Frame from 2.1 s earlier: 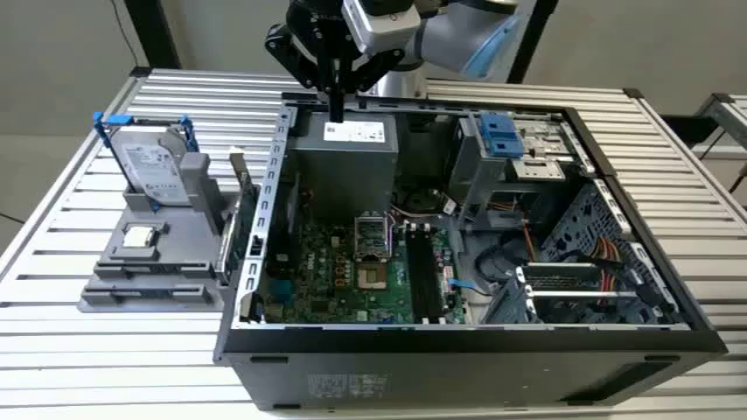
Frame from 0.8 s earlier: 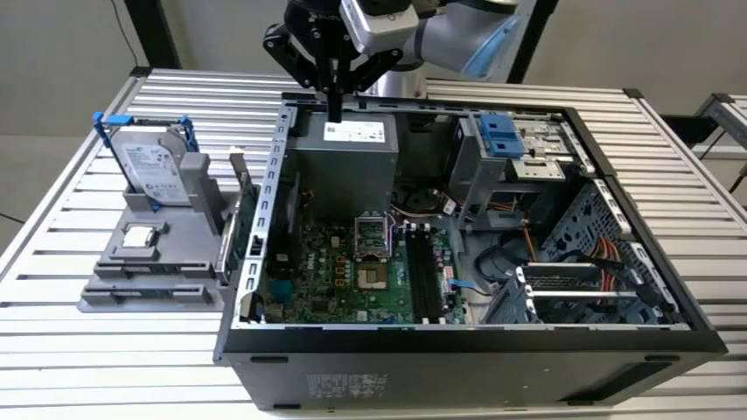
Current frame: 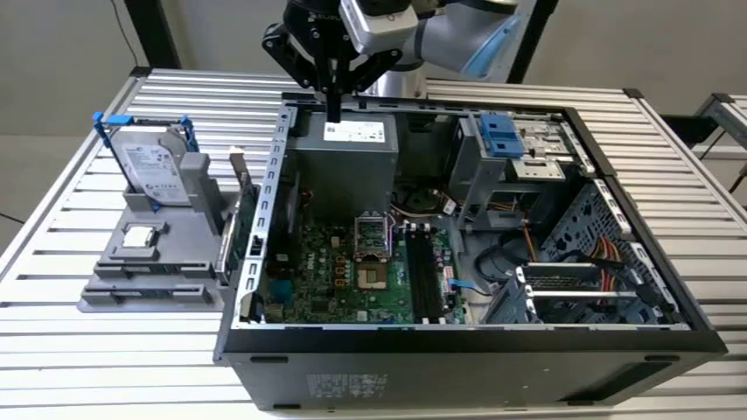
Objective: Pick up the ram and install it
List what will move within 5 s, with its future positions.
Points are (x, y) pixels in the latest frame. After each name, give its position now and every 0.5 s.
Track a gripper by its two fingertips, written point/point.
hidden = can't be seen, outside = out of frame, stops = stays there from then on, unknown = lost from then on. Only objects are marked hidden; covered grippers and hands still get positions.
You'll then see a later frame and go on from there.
gripper: (335, 117)/(335, 117) (334, 117)/(334, 117) (333, 117)/(333, 117) (333, 117)/(333, 117) (330, 117)/(330, 117) (326, 117)/(326, 117) (322, 117)/(322, 117) (317, 117)/(317, 117) (312, 117)/(312, 117) (306, 117)/(306, 117) (301, 117)/(301, 117)

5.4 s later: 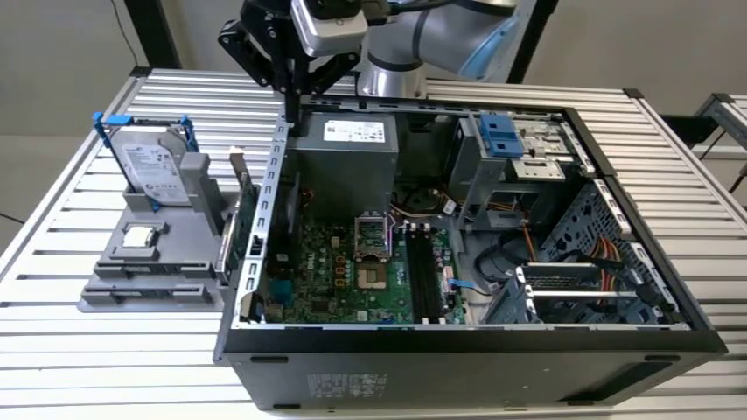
gripper: (296, 117)/(296, 117) (287, 117)/(287, 117) (275, 117)/(275, 117) (267, 116)/(267, 116) (260, 116)/(260, 116) (252, 116)/(252, 116) (244, 116)/(244, 116) (236, 116)/(236, 116) (228, 116)/(228, 116) (221, 116)/(221, 116) (213, 116)/(213, 116)

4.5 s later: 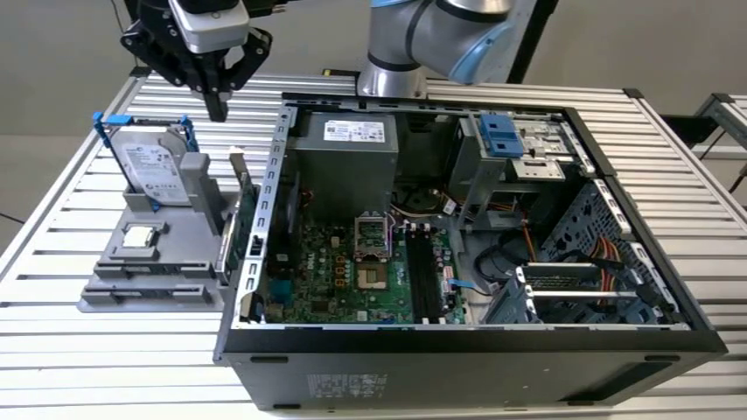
gripper: (221, 116)/(221, 116) (213, 116)/(213, 116) (206, 116)/(206, 116) (199, 116)/(199, 116) (192, 115)/(192, 115) (186, 115)/(186, 115) (180, 115)/(180, 115) (174, 115)/(174, 115) (162, 115)/(162, 115) (155, 115)/(155, 115) (147, 114)/(147, 114)

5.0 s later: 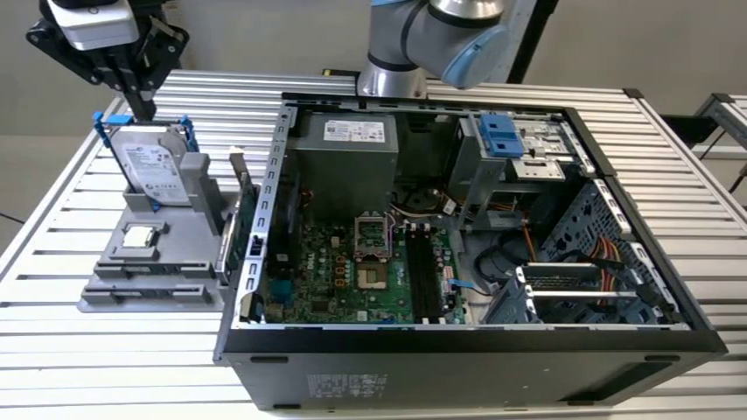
gripper: (147, 114)/(147, 114) (141, 114)/(141, 114) (133, 114)/(133, 114) (125, 114)/(125, 114) (123, 114)/(123, 114) (123, 114)/(123, 114) (122, 117)/(122, 117) (120, 121)/(120, 121) (119, 124)/(119, 124) (117, 130)/(117, 130) (114, 136)/(114, 136)

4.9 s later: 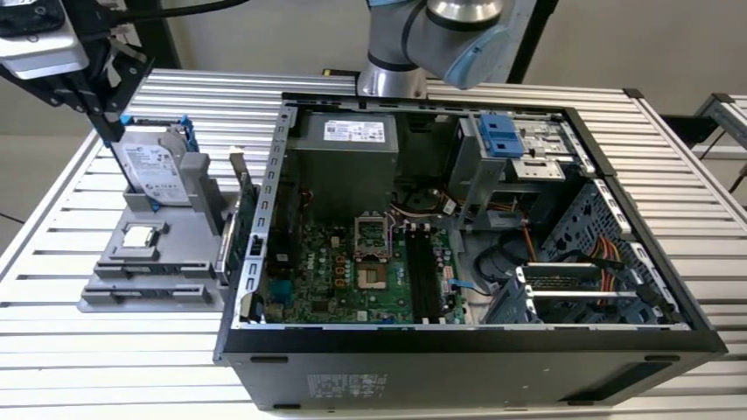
gripper: (115, 135)/(115, 135) (113, 140)/(113, 140) (111, 146)/(111, 146) (108, 151)/(108, 151) (105, 157)/(105, 157) (102, 164)/(102, 164) (100, 169)/(100, 169) (98, 172)/(98, 172) (95, 174)/(95, 174) (92, 180)/(92, 180) (90, 183)/(90, 183)

